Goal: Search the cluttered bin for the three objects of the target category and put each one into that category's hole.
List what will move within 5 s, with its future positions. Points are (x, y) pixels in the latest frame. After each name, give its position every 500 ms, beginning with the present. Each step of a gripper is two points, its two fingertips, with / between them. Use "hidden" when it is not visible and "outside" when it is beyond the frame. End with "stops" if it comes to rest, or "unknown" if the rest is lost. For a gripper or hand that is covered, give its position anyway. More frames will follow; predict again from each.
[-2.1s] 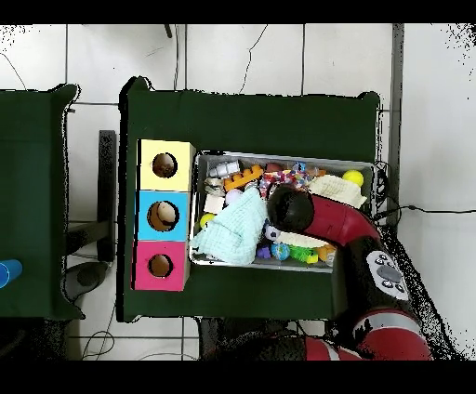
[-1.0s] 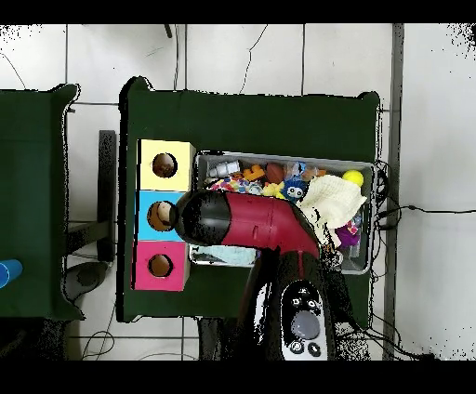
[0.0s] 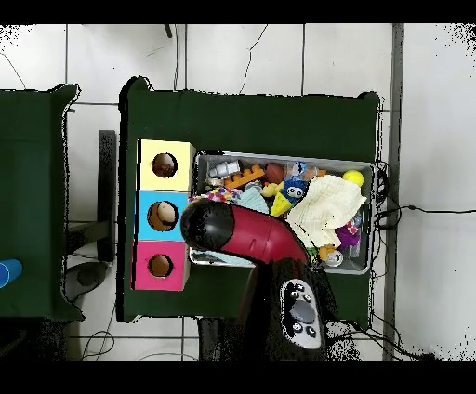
multicolored polka-dot cloth: (214, 206) (200, 213) (196, 212) (194, 210) (190, 207) (177, 207) (167, 210) (169, 215) (201, 213) (245, 197) (256, 194)
gripper: (214, 214)/(214, 214) (194, 220)/(194, 220) (193, 221)/(193, 221) (194, 220)/(194, 220) (195, 220)/(195, 220) (196, 223)/(196, 223) (197, 222)/(197, 222) (200, 223)/(200, 223) (237, 213)/(237, 213) (290, 201)/(290, 201) (286, 202)/(286, 202)

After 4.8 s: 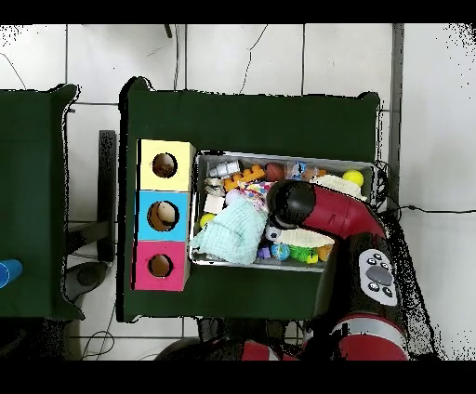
multicolored polka-dot cloth: (259, 195) (251, 194) (245, 192) (242, 190) (239, 188) (241, 187) (241, 186) (237, 187) hidden hidden hidden
gripper: (292, 202)/(292, 202) (278, 199)/(279, 200) (265, 196)/(279, 199) (259, 193)/(272, 196) (249, 188)/(263, 190) (244, 181)/(257, 184) (247, 182)/(247, 182) (237, 182)/(237, 182) (217, 193)/(217, 193) (211, 190)/(211, 190) (209, 193)/(209, 193)

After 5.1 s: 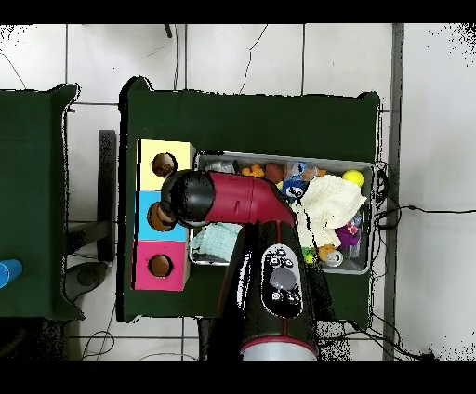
multicolored polka-dot cloth: hidden hidden hidden (189, 213) (185, 213) (177, 203) (171, 193) (169, 185) (166, 180) hidden hidden
gripper: (205, 197)/(205, 197) (196, 201)/(196, 201) (182, 202)/(182, 202) (175, 201)/(175, 201) (172, 195)/(172, 195) (163, 183)/(163, 183) (160, 174)/(160, 174) (167, 170)/(167, 170) (171, 164)/(171, 164) (176, 161)/(176, 161) (176, 159)/(176, 159)

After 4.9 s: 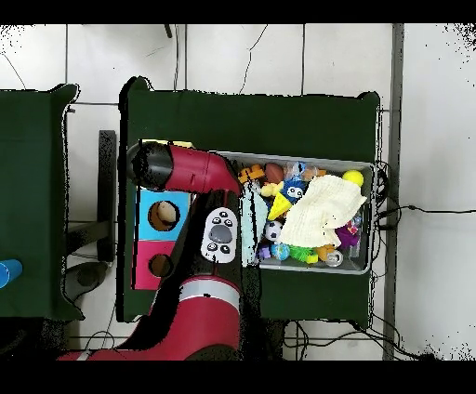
gripper: (176, 160)/(176, 160) (176, 159)/(176, 159) (169, 158)/(177, 161) (169, 159)/(177, 161) (164, 163)/(176, 166) (164, 163)/(176, 166) (174, 164)/(174, 164) (174, 164)/(174, 164) (173, 164)/(173, 164) (174, 163)/(174, 163) (170, 161)/(184, 166)

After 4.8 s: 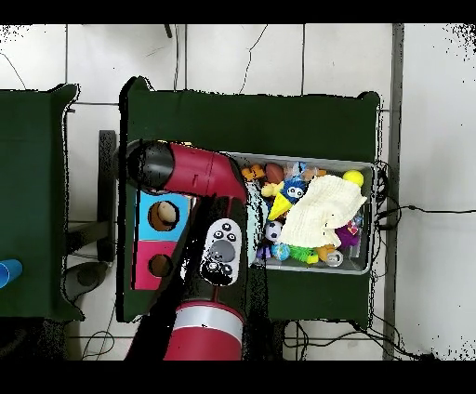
gripper: (169, 161)/(184, 166) (169, 160)/(184, 166) (169, 160)/(184, 165) (168, 158)/(182, 163) (162, 160)/(177, 166) (151, 159)/(167, 164) (151, 158)/(167, 164) (155, 163)/(172, 170) (169, 164)/(186, 171) (184, 170)/(201, 176) (201, 173)/(217, 180)

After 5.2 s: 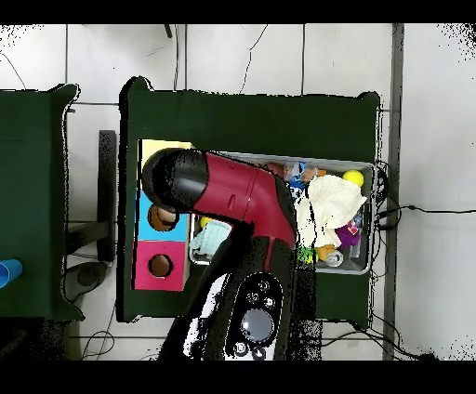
multicolored polka-dot cloth: hidden (176, 163) (176, 163) (176, 163) (176, 163) (176, 163) (176, 163) (175, 163) (171, 162) (164, 161) (164, 161)
gripper: (203, 173)/(219, 180) (202, 173)/(217, 180) (192, 178)/(207, 184) (188, 176)/(203, 182) (187, 171)/(202, 177) (184, 174)/(199, 181) (189, 177)/(189, 177) (186, 174)/(186, 174) (168, 168)/(168, 168) (158, 158)/(158, 158) (156, 157)/(156, 157)

